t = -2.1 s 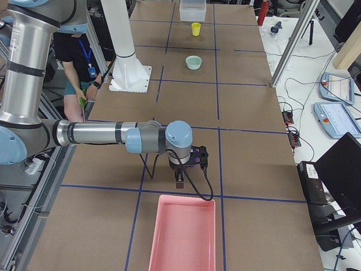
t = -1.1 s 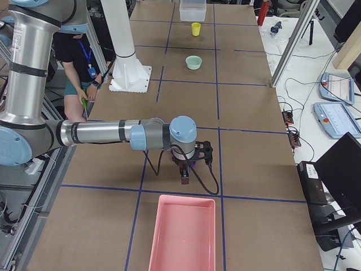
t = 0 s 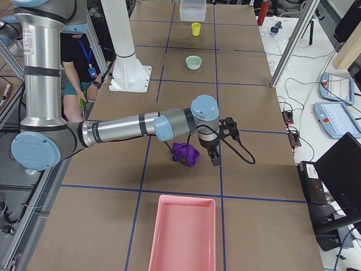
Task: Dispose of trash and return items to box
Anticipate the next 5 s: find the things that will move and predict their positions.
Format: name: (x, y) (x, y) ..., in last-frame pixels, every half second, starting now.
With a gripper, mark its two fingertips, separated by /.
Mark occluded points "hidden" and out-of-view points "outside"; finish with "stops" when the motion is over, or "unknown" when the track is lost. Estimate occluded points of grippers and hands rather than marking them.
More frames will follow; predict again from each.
yellow cup: (196, 29) (196, 29) (196, 29) (196, 29) (195, 27) (191, 16) (194, 8) (195, 1) (193, 5) (190, 9) (190, 11)
robot's left gripper: (218, 2)/(215, 6) (207, 15)/(205, 19) (200, 22)/(199, 25) (198, 26)/(197, 28) (196, 27)/(196, 27) (193, 16)/(193, 16) (197, 1)/(197, 2) outside (195, 3)/(195, 3) (192, 8)/(192, 8) (193, 7)/(189, 9)

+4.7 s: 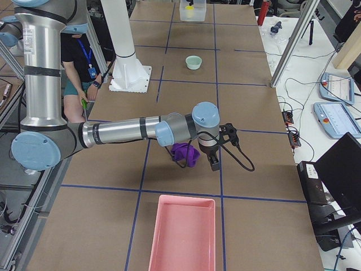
purple cloth: (186, 154) (186, 154) (186, 154) (186, 154) (186, 154) (186, 154) (186, 154) (186, 154) (186, 154) (186, 156) (187, 164)
robot's left gripper: (191, 8)/(191, 9) (194, 7)/(190, 9) (203, 1)/(197, 5) outside/(204, 3) stops
robot's right gripper: (208, 150)/(214, 168) (211, 143)/(219, 160) (211, 125)/(218, 140) (190, 137)/(196, 150) (182, 148)/(187, 159) (187, 144)/(191, 154) (193, 141)/(194, 156) (191, 142)/(191, 157) (189, 141)/(189, 154) (185, 149)/(186, 154) (188, 156)/(189, 157)

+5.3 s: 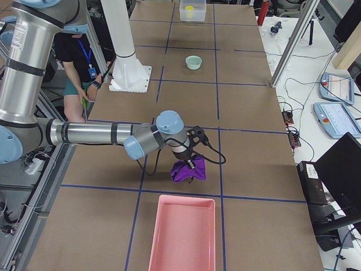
purple cloth: (188, 169) (182, 207) (177, 241) stops
pale green bowl: (193, 63) (193, 63) (193, 63) (193, 63) (193, 63) (193, 63) (195, 58) (200, 39) (205, 20) (208, 5) (201, 3)
robot's left gripper: outside/(205, 1) outside outside/(209, 3) (209, 14)/(207, 18) (199, 37)/(200, 40) (194, 52)/(196, 56) (189, 58)/(191, 61) (190, 58)/(191, 58) (200, 31)/(200, 31) outside outside
robot's right gripper: (191, 166)/(191, 167) (187, 196)/(188, 197) (175, 208)/(180, 224) (187, 195)/(190, 218) stops

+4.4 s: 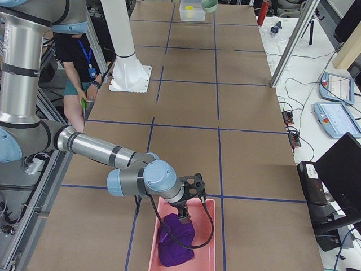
pale green bowl: (209, 5) (203, 3) (196, 2) (192, 1) (192, 5) stops
robot's left gripper: (211, 4)/(210, 4) outside outside outside outside outside outside outside/(192, 2) (196, 0)/(193, 4) stops
robot's right gripper: (184, 195)/(188, 217) (184, 194)/(188, 216) (186, 191)/(190, 213) (186, 190)/(191, 212) (187, 189)/(191, 210) (188, 183)/(192, 203) (183, 179)/(185, 199) (183, 168)/(184, 189) stops

